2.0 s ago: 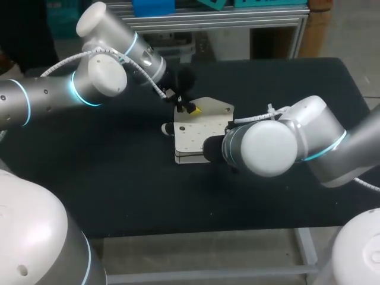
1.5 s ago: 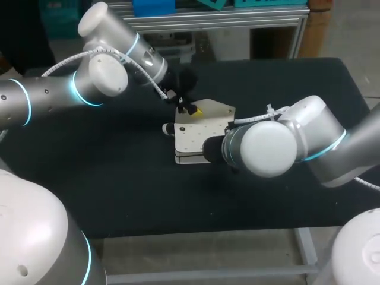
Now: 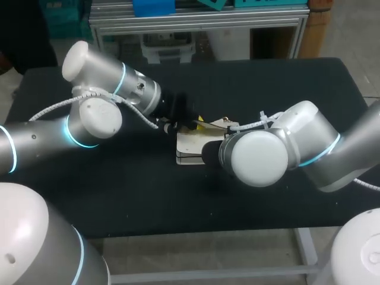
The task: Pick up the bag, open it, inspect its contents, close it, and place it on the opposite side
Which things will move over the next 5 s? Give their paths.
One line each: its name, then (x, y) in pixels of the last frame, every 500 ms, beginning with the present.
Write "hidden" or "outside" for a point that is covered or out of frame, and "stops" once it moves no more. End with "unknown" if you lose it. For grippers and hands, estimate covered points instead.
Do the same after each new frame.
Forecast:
robot's left gripper: (201, 124) (201, 126) (196, 118) (196, 116) (198, 127) (198, 135) (195, 135) (199, 136) (195, 132) (198, 136) (194, 136)

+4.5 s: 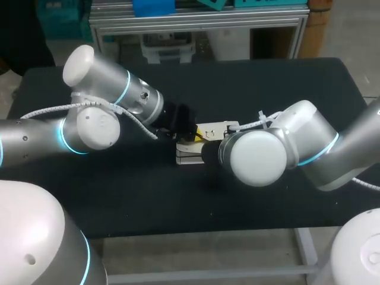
robot's left gripper: (198, 136) (194, 136) (195, 135) (195, 131) (197, 131) (193, 138) (194, 134) (191, 135) (189, 130) (191, 125) (185, 117)
robot's right gripper: (228, 148) (227, 148) (227, 148) (227, 148) (227, 148) (227, 149) (227, 148) (227, 148) (227, 148) (226, 146) (240, 131)

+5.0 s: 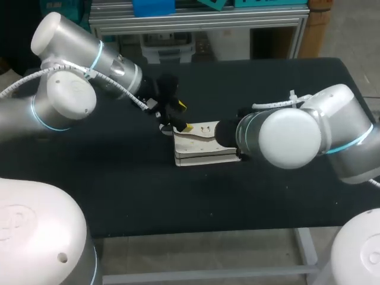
robot's left gripper: (185, 117) (184, 113) (188, 111) (182, 111) (178, 107) (171, 112) (173, 116) (174, 129) (174, 131) (173, 134) (179, 134)
robot's right gripper: (240, 131) (248, 118) (248, 115) (251, 101) (251, 94) (257, 89) (255, 97) (258, 112) (256, 114) (248, 122) (242, 127)

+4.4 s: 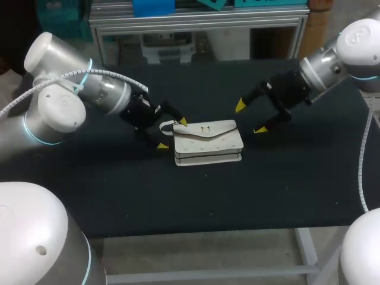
robot's left gripper: (173, 133) (178, 134) (181, 133) (180, 134) (182, 135) (182, 137) (185, 135) (185, 137) (186, 134) (185, 135) (180, 135)
robot's right gripper: (250, 120) (242, 125) (237, 128) (236, 132) (236, 130) (237, 133) (239, 130) (240, 135) (240, 131) (243, 130) (244, 136)

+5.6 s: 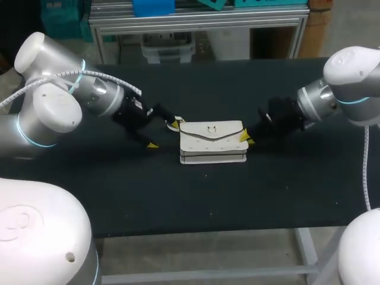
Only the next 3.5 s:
white flap handbag: (213, 142) (224, 137) (235, 131) (249, 124) (275, 112) (295, 100) (308, 90) (319, 89)
robot's left gripper: (165, 134) (152, 124) (152, 119) (139, 112) (119, 107) (107, 103) (107, 98) (101, 94)
robot's right gripper: (245, 140) (258, 131) (265, 130) (280, 118) (309, 105) (329, 93) (339, 85) (350, 84)

